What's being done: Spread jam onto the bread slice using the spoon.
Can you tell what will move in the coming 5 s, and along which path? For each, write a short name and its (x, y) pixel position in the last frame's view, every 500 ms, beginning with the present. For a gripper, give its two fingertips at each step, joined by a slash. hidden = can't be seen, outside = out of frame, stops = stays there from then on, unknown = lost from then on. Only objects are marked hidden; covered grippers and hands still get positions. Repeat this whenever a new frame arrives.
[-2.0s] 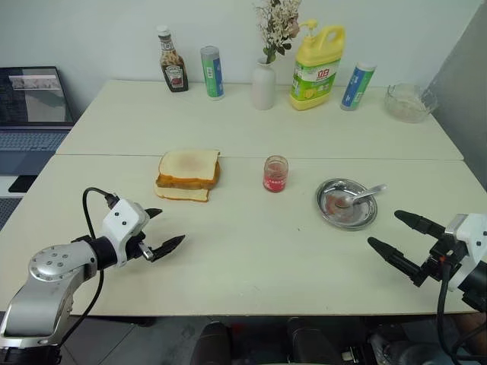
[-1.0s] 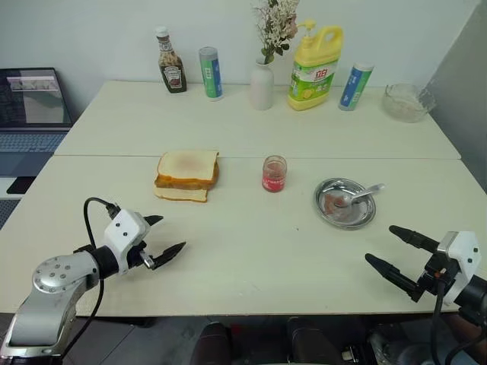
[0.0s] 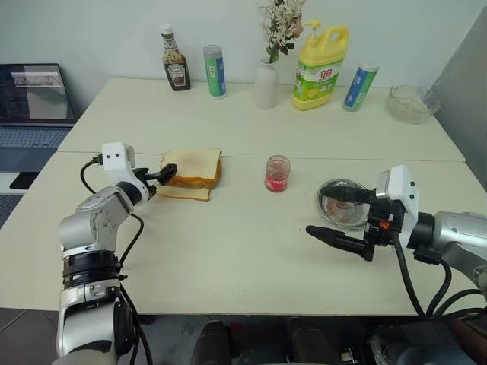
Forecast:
white bread slice: (189, 166) (191, 165) (196, 165) (223, 190) (256, 251) (268, 246) (268, 241) stops
left gripper: (174, 165)/(148, 170) (180, 164)/(164, 169) (174, 163)/(170, 168) (204, 173)/(201, 177) (243, 221)/(240, 224) (256, 216)/(253, 213) (261, 211)/(255, 198) (265, 221)/(258, 195) (267, 237)/(263, 199) (271, 252)/(269, 205) (269, 249)/(267, 203)
right gripper: (306, 229)/(320, 191) (305, 226)/(320, 189) (304, 224)/(320, 186) (318, 240)/(332, 202) (342, 266)/(353, 227) (329, 278)/(341, 236) (327, 275)/(338, 233) (340, 254)/(348, 221) (362, 221)/(366, 203) (377, 191)/(377, 186) (375, 183)/(375, 178)

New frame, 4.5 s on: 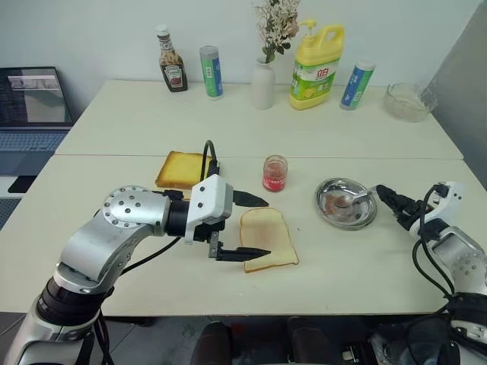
metal spoon: (358, 197) (360, 193) (363, 189) (352, 173) (296, 135) (278, 147) (275, 160) stops
left gripper: (271, 252)/(269, 205) (269, 249)/(267, 203) (267, 247)/(264, 202) (243, 222)/(227, 188) (234, 216)/(214, 186) (240, 217)/(220, 186) stops
right gripper: (377, 191)/(377, 186) (375, 183)/(375, 178) (373, 175)/(372, 170) (358, 158)/(358, 153) (293, 117)/(295, 112) (270, 133)/(273, 128) (264, 153)/(267, 148) (266, 154)/(269, 149) (266, 151)/(269, 148) (268, 151)/(270, 148) (272, 147)/(274, 143)

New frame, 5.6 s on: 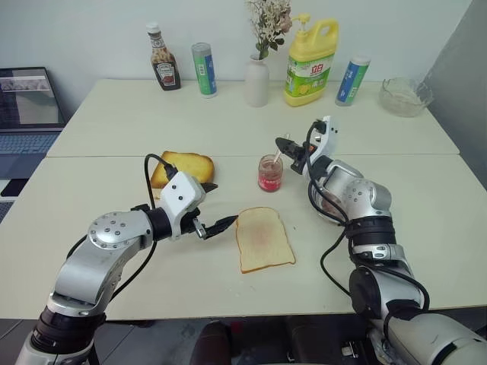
metal spoon: (276, 157) (278, 153) (280, 149) (287, 142) (288, 140) (266, 173) (259, 204) (259, 218) (264, 220) (271, 211) (270, 207)
left gripper: (237, 215)/(218, 186) (239, 216)/(220, 186) (241, 216)/(222, 185) (244, 215)/(225, 184) (244, 222)/(227, 189) (221, 265)/(207, 227) (228, 270)/(214, 232) (230, 265)/(215, 227) (230, 260)/(215, 223) (231, 256)/(215, 219) (229, 252)/(213, 215)
right gripper: (275, 142)/(277, 138) (279, 138)/(280, 135) (282, 133)/(284, 129) (291, 125)/(293, 121) (294, 119)/(296, 115) (266, 150)/(269, 146) (251, 184)/(254, 180) (247, 205)/(249, 199) (254, 206)/(256, 200) (269, 193)/(271, 188) (275, 189)/(277, 184)

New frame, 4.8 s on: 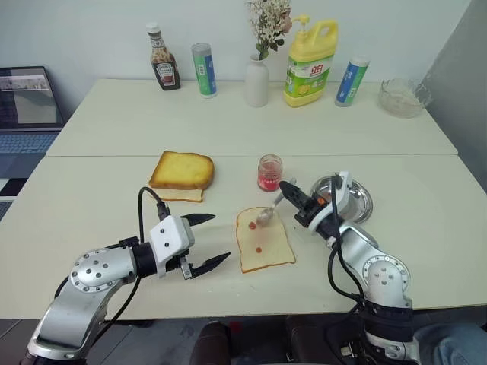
metal spoon: (274, 205) (264, 211) (269, 228) (269, 227) (277, 215) (271, 224) (285, 211) (346, 189) (366, 191) (367, 195) (365, 198)
left gripper: (231, 252)/(215, 216) (225, 250)/(210, 214) (227, 252)/(212, 217) (229, 255)/(215, 220) (232, 255)/(217, 220) (234, 256)/(220, 220) (239, 251)/(224, 214) (271, 239)/(259, 198) (298, 233)/(287, 192) (308, 227)/(295, 187) (307, 222)/(295, 183)
right gripper: (279, 186)/(281, 182) (269, 193)/(270, 189) (272, 207)/(273, 203) (272, 208)/(274, 205) (281, 196)/(283, 192) (275, 204)/(277, 200) (289, 190)/(291, 187) (352, 174)/(354, 170) (375, 178)/(377, 174) (375, 181)/(377, 177) (363, 190)/(382, 192)

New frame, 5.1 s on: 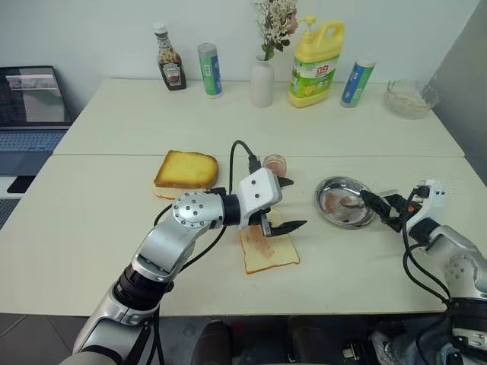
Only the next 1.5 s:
left gripper: (307, 221)/(294, 182) (308, 220)/(295, 180) (264, 204)/(249, 169) (192, 255)/(182, 220)
right gripper: (361, 192)/(383, 196) (369, 191)/(394, 188) (383, 176)/(412, 171) (370, 244)/(387, 211)

